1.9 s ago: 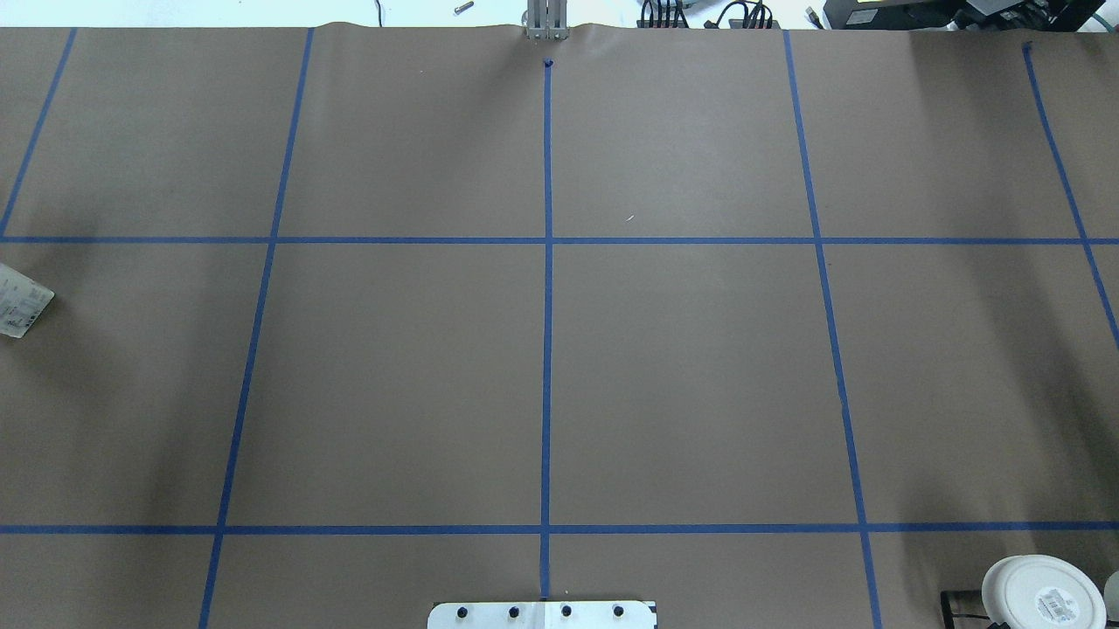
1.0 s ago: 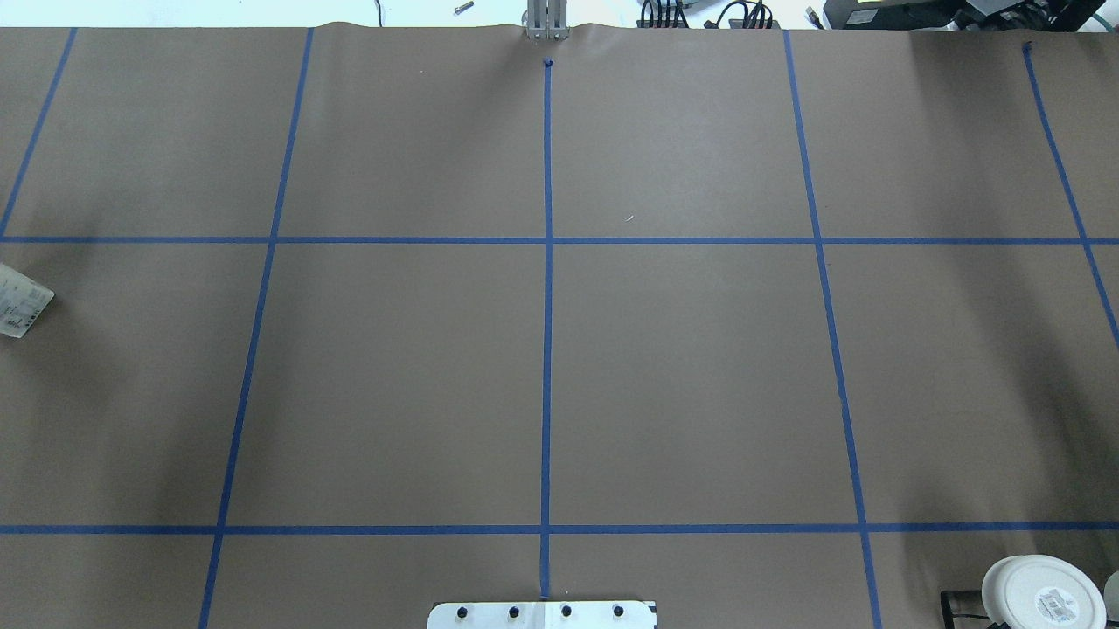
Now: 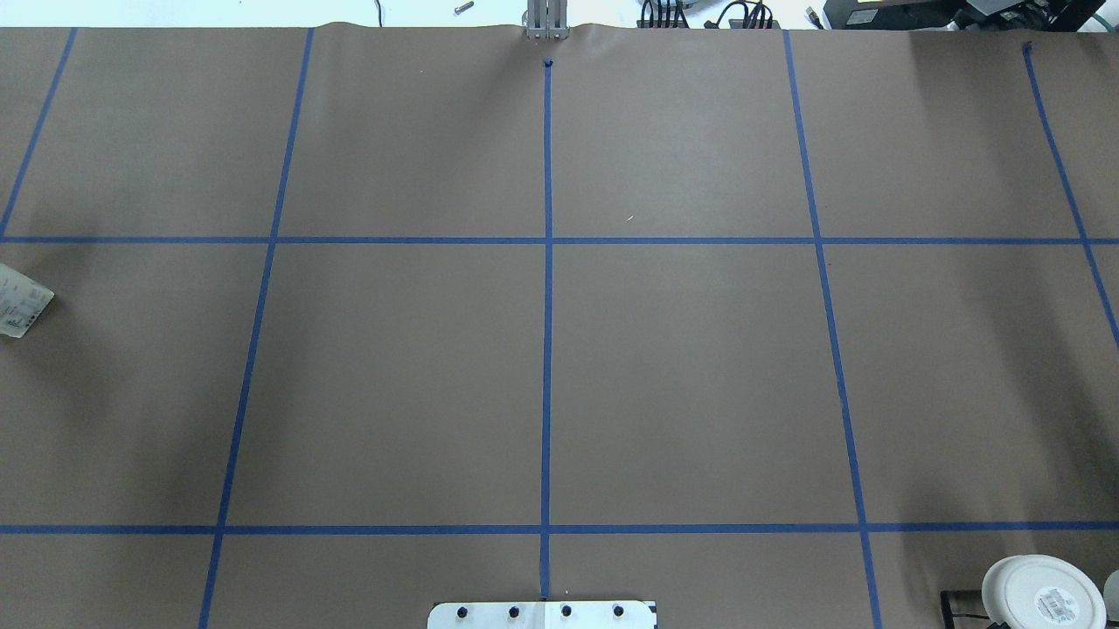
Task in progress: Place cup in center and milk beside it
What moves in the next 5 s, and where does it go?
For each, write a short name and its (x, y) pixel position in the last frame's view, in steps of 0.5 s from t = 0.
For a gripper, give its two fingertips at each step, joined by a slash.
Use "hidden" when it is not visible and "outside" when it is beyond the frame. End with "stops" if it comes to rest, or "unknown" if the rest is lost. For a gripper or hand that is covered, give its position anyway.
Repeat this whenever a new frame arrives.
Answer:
white mug: hidden hidden hidden hidden (1105, 294) (978, 212) (746, 228) (614, 273) hidden hidden (554, 297)
robot's right gripper: outside outside outside outside outside (964, 180)/(966, 179) (726, 215)/(729, 214) (573, 262)/(575, 261) (533, 292)/(536, 291) (529, 294)/(533, 293) (505, 282)/(541, 275)

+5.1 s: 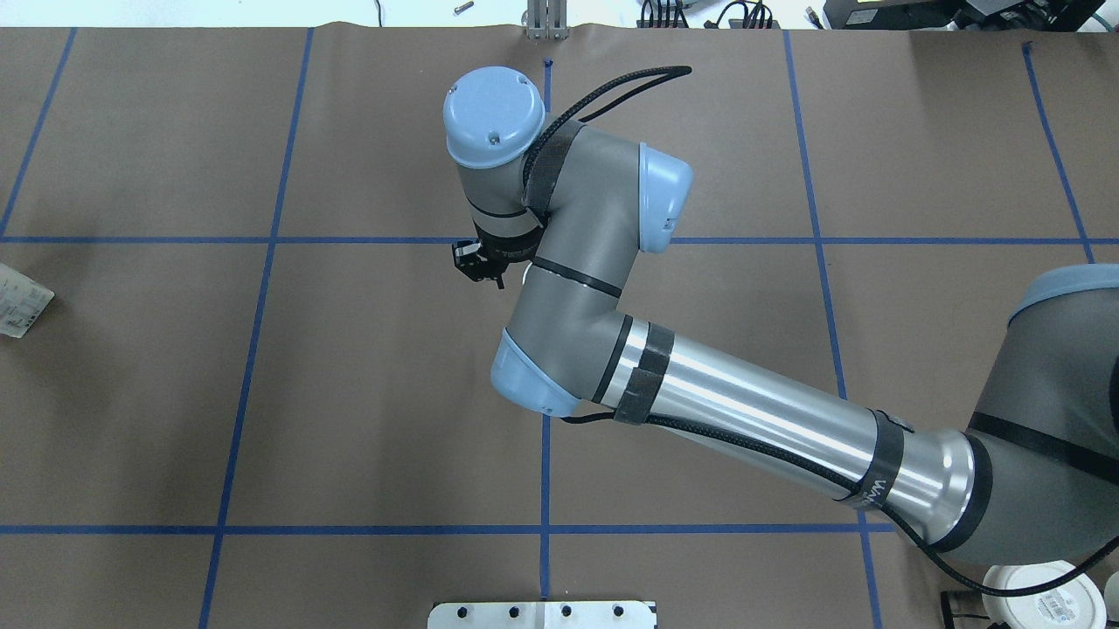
robot's right gripper: (500, 273)/(541, 265) (555, 156)/(627, 150) (868, 112)/(933, 96) outside outside outside stops

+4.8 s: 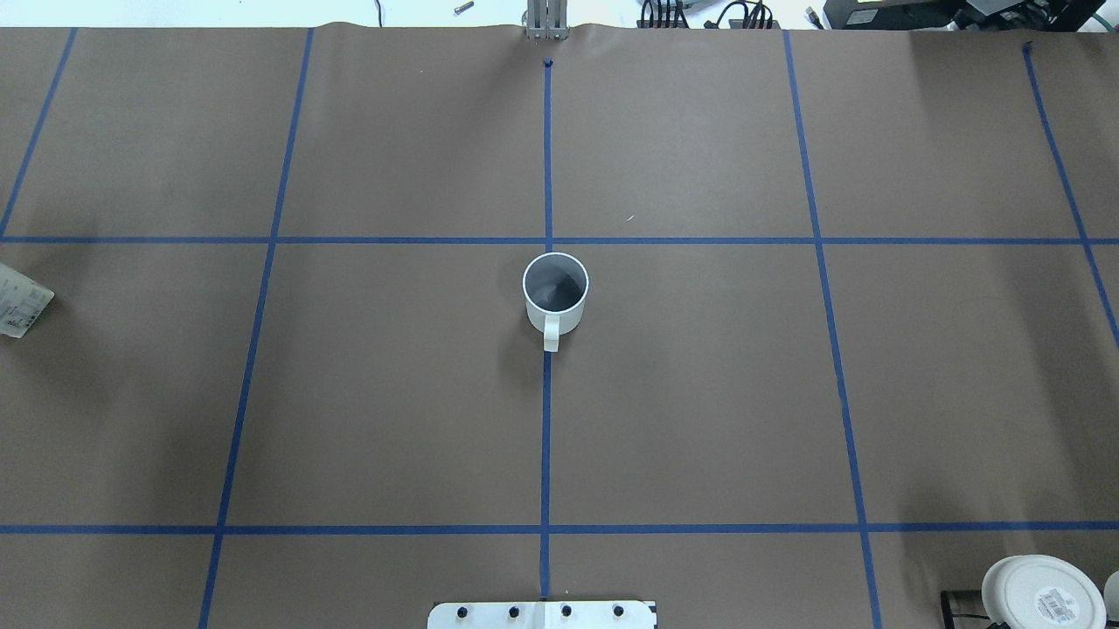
blue and white milk carton: (11, 297) (14, 300) (15, 293) (31, 273) (143, 254) (316, 275) (441, 281) (480, 284) stops
robot's left gripper: outside outside outside outside (100, 185)/(109, 187) (307, 218)/(317, 220) (443, 226)/(453, 228) (487, 232)/(497, 234) (493, 234)/(505, 237) (452, 193)/(522, 210) (260, 106)/(330, 127)

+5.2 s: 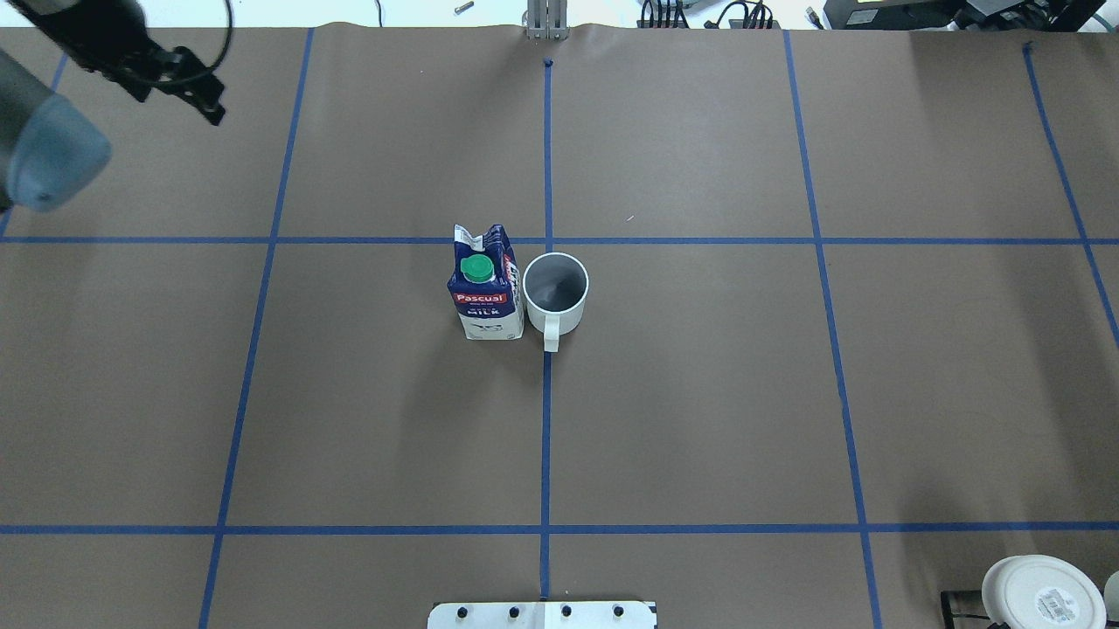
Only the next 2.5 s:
robot's left gripper: (138, 95)/(206, 118) outside outside outside outside outside

